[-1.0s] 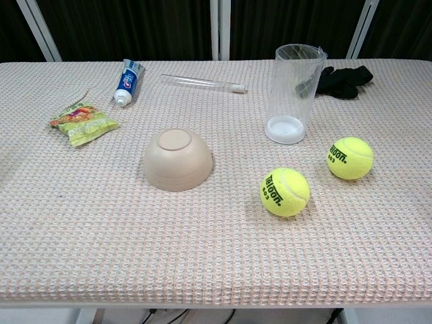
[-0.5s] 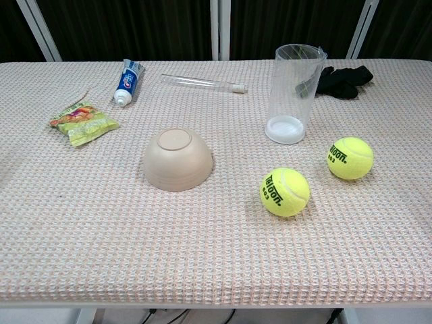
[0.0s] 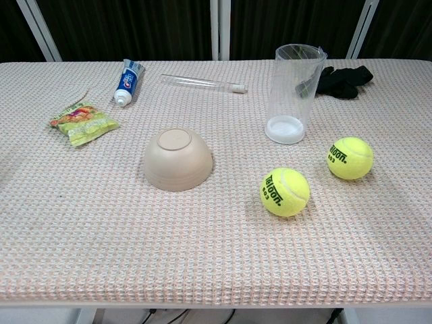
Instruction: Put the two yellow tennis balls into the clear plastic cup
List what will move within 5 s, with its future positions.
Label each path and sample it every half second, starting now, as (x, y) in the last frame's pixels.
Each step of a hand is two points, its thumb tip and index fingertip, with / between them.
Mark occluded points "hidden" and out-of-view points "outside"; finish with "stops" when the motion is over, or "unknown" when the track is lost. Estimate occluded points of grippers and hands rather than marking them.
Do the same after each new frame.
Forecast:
yellow tennis ball: (350, 158) (350, 158) (352, 161) (348, 147) (386, 13) (335, 13) (317, 25) (290, 117) stops
right robot hand: outside (377, 184)/(333, 117) (360, 184)/(332, 147) (352, 169)/(329, 133) (382, 45)/(362, 0) (335, 39)/(316, 0) (319, 51)/(300, 8) (315, 44)/(289, 0) (301, 134)/(227, 32) (310, 213)/(240, 144) (299, 221)/(240, 167)

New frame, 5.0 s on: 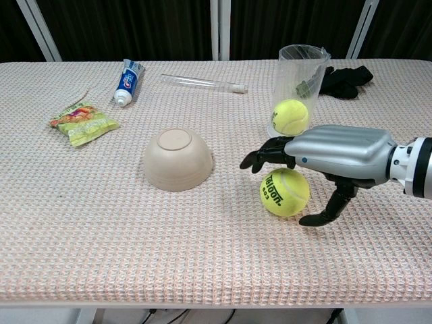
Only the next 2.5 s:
yellow tennis ball: (285, 192) (283, 137) (295, 31) (319, 27) (300, 64) (298, 79)
right robot hand: (299, 221)/(240, 167) (288, 165)/(249, 124) (292, 60)/(269, 19) (315, 46)/(299, 5) (311, 59)/(290, 8) outside

